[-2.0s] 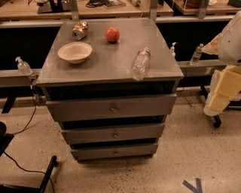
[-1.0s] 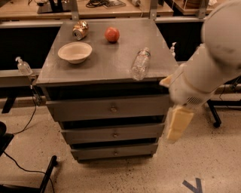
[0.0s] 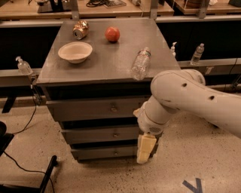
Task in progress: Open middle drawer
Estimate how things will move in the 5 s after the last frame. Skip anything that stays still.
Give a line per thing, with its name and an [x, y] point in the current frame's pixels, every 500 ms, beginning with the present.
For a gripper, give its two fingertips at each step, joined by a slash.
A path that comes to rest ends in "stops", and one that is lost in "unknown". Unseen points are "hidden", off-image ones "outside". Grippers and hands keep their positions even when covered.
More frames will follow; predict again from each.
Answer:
robot gripper: [134, 113]/[141, 162] [138, 120]/[145, 163] [142, 124]/[147, 162] [141, 122]/[144, 161] [139, 123]/[142, 162] [135, 123]/[139, 163] [132, 123]/[137, 161] [131, 122]/[136, 158] [131, 121]/[136, 154] [130, 121]/[132, 149] [131, 121]/[132, 147]

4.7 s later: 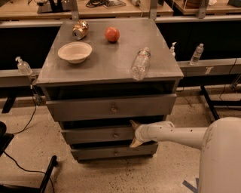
robot gripper: [130, 121]/[131, 147] [131, 121]/[132, 148] [132, 123]/[133, 149] [134, 125]/[135, 150] [134, 126]/[136, 152] [135, 128]/[136, 154] [135, 129]/[138, 157] [135, 130]/[139, 160] [134, 129]/[142, 161] [128, 129]/[135, 155] [123, 129]/[130, 153]

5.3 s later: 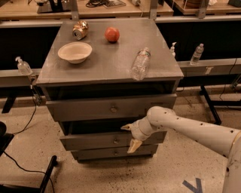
gray wooden drawer with knob: [113, 136] [113, 136] [113, 136] [113, 138] [114, 141] [114, 144] [114, 148] stops
robot gripper: [121, 128]/[128, 152] [122, 129]/[128, 151] [123, 130]/[128, 151] [124, 133]/[131, 158] [126, 141]/[136, 168] [127, 149]/[139, 177] [128, 157]/[140, 184] [128, 156]/[139, 185] [128, 147]/[138, 178] [136, 139]/[144, 174] [143, 134]/[152, 177]

